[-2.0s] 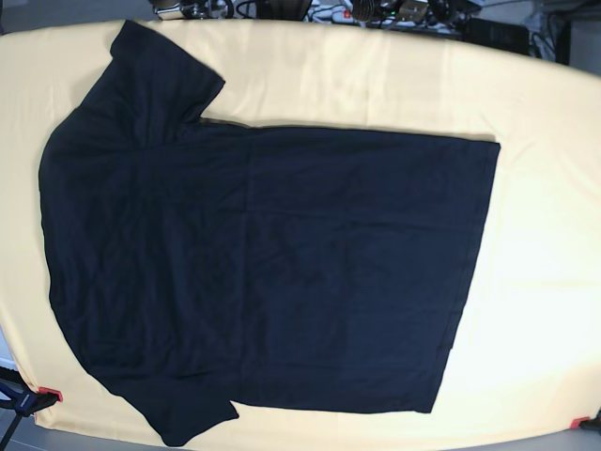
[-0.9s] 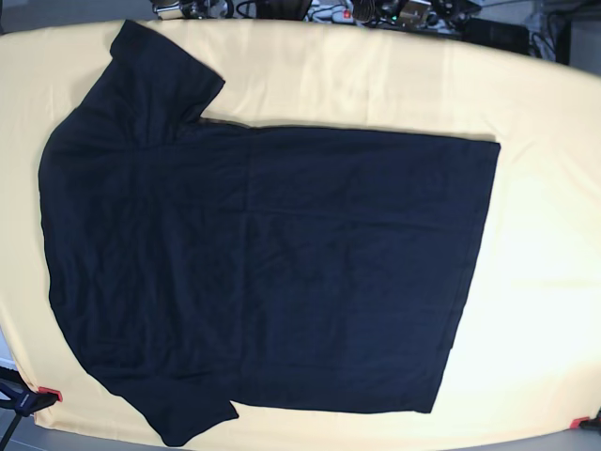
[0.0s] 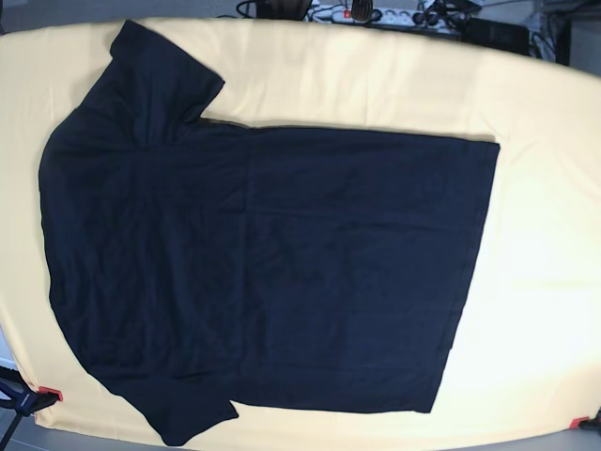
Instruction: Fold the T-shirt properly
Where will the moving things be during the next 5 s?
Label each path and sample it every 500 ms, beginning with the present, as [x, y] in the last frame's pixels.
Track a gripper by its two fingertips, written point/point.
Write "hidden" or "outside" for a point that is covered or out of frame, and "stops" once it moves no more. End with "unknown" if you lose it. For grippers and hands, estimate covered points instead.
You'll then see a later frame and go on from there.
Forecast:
robot's left gripper: outside outside [457, 58]/[456, 58] [474, 120]/[474, 119] [476, 140]/[469, 105] [459, 160]/[460, 126] [471, 178]/[474, 144] [474, 164]/[478, 130] [462, 173]/[464, 140] [461, 172]/[463, 140] [455, 162]/[455, 160]
robot's right gripper: outside outside outside [75, 32]/[74, 33] [84, 84]/[82, 85] [91, 86]/[89, 87] [91, 86]/[89, 87] [91, 86]/[89, 87] [91, 86]/[89, 87] [91, 86]/[89, 87] [91, 91]/[89, 92]

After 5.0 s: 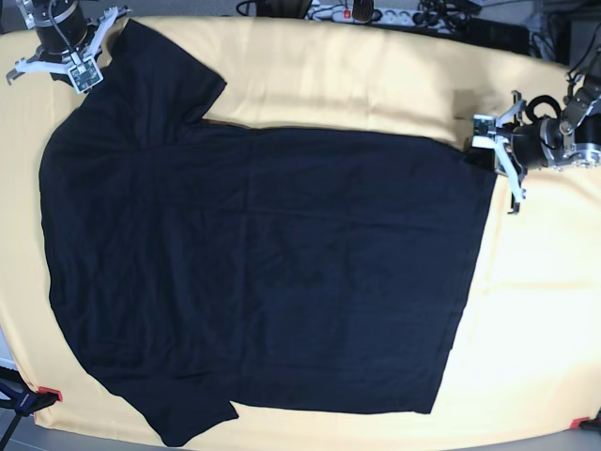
dark navy T-shirt: [248, 252] [248, 252] [248, 252] [248, 252] [248, 252] [248, 252] [248, 252] [247, 252] [244, 250] [239, 248] [243, 237]
robot's left gripper: [455, 162]/[455, 160] [449, 167]/[449, 165] [453, 167]/[453, 165] [453, 167]/[453, 165] [453, 167]/[453, 165] [453, 167]/[453, 165] [453, 167]/[453, 165] [453, 167]/[453, 165] [435, 170]/[435, 168] [445, 160]/[445, 158] [462, 131]/[462, 129]
robot's right gripper: [91, 91]/[89, 92] [96, 110]/[75, 122] [98, 102]/[80, 114] [115, 94]/[97, 109] [125, 91]/[103, 110] [122, 83]/[99, 102] [121, 83]/[98, 100] [106, 102]/[104, 103] [84, 134]/[82, 135] [59, 103]/[56, 105] [60, 88]/[57, 90]

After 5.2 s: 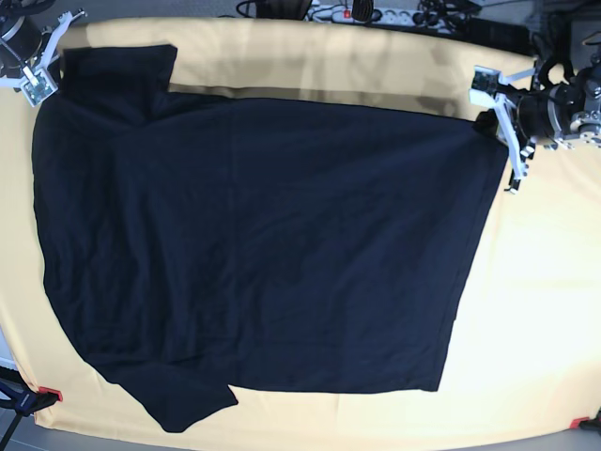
dark navy T-shirt: [245, 233] [251, 227] [254, 220] [256, 217] [258, 216] [254, 229] [251, 249] [250, 263] [251, 266] [251, 266] [253, 258]
robot's left gripper: [466, 126]/[467, 124] [490, 125]/[490, 123] [497, 122]/[497, 120] [511, 114]/[511, 112] [507, 134]/[507, 132] [475, 181]/[475, 179] [472, 232]/[471, 229] [460, 259]/[459, 257] [463, 266]/[463, 264] [468, 275]/[467, 273] [493, 236]/[493, 234]
robot's right gripper: [60, 88]/[58, 90] [65, 89]/[62, 90] [67, 87]/[65, 89] [72, 78]/[70, 80] [63, 84]/[60, 86] [64, 129]/[61, 131] [69, 171]/[66, 173] [56, 201]/[54, 203] [60, 203]/[58, 204] [61, 211]/[59, 212] [77, 157]/[75, 158]

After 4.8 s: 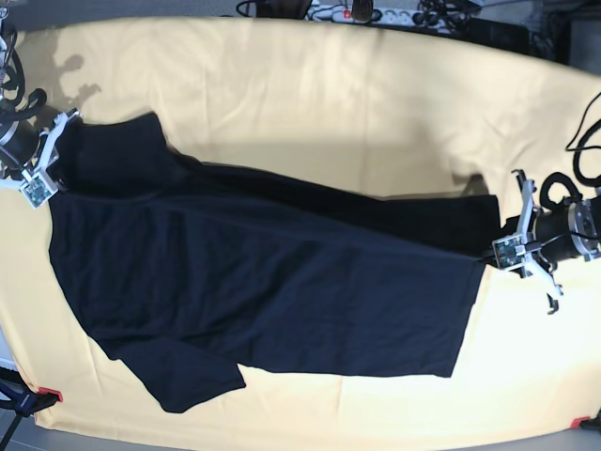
dark navy T-shirt: [252, 265] [256, 248] [260, 231] [264, 219] [266, 208] [267, 209] [265, 226] [263, 232] [264, 236] stops
robot's left gripper: [474, 260]/[474, 257] [502, 181]/[502, 179] [489, 116]/[489, 114] [508, 82]/[508, 80] [521, 68]/[521, 66] [501, 138]/[500, 136] [485, 166]/[485, 164] [464, 209]/[464, 207] [476, 257]/[475, 255] [453, 265]/[452, 264] [462, 287]/[451, 267]
robot's right gripper: [71, 186]/[69, 187] [51, 125]/[49, 127] [55, 102]/[53, 104] [61, 71]/[59, 73] [62, 47]/[60, 48] [53, 110]/[51, 111] [84, 145]/[82, 147] [83, 167]/[81, 169] [85, 182]/[83, 183] [90, 187]/[88, 189] [88, 198]/[70, 208]

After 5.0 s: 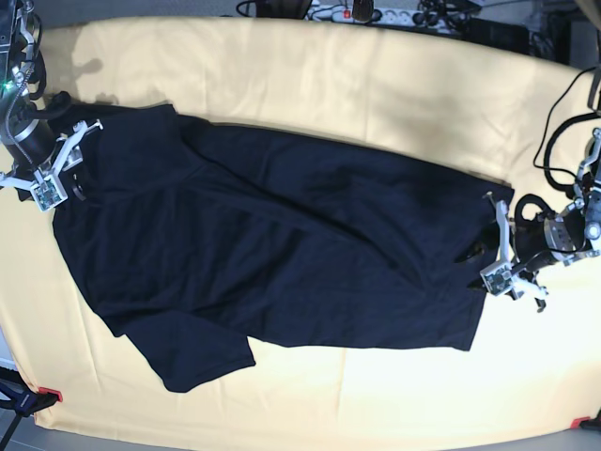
robot's left gripper: [462, 287]/[451, 267] [456, 256]/[456, 255] [492, 213]/[483, 196] [490, 203]/[486, 172] [481, 189]/[483, 159] [482, 209]/[482, 179] [479, 221]/[478, 192] [471, 215]/[471, 212] stops
robot's right gripper: [88, 198]/[70, 208] [111, 169]/[109, 170] [120, 120]/[102, 138] [121, 120]/[102, 138] [121, 119]/[102, 137] [121, 119]/[102, 137] [120, 119]/[102, 137] [121, 120]/[102, 137] [119, 119]/[95, 141] [117, 107]/[95, 129] [106, 120]/[101, 124]

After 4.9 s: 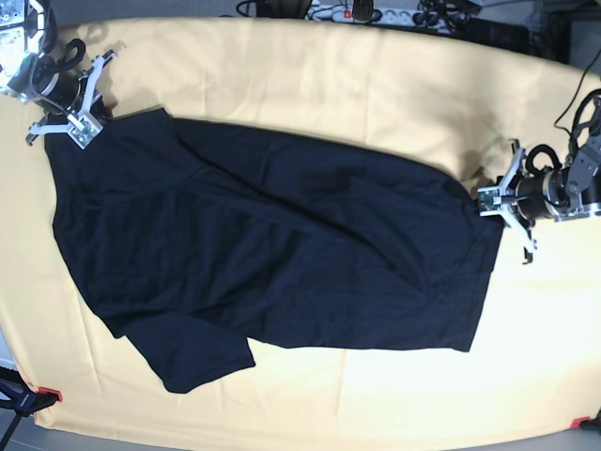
dark navy T-shirt: [262, 240] [259, 243] [261, 219] [260, 190] [257, 171] [259, 163] [260, 157] stops
robot's left gripper: [467, 213]/[467, 211] [475, 215]/[475, 213] [483, 164]/[483, 161] [485, 123]/[486, 120] [492, 113]/[493, 111] [498, 104]/[498, 101] [500, 92]/[500, 88] [510, 111]/[510, 74] [521, 201]/[512, 163] [556, 293]/[527, 280] [524, 266]/[501, 269]
robot's right gripper: [106, 118]/[101, 123] [98, 142]/[95, 145] [98, 115]/[95, 117] [91, 68]/[88, 70] [86, 42]/[84, 44] [89, 37]/[86, 40] [93, 33]/[81, 44] [90, 38]/[63, 60] [51, 106]/[21, 123] [64, 153]/[33, 167] [66, 158]/[35, 172]

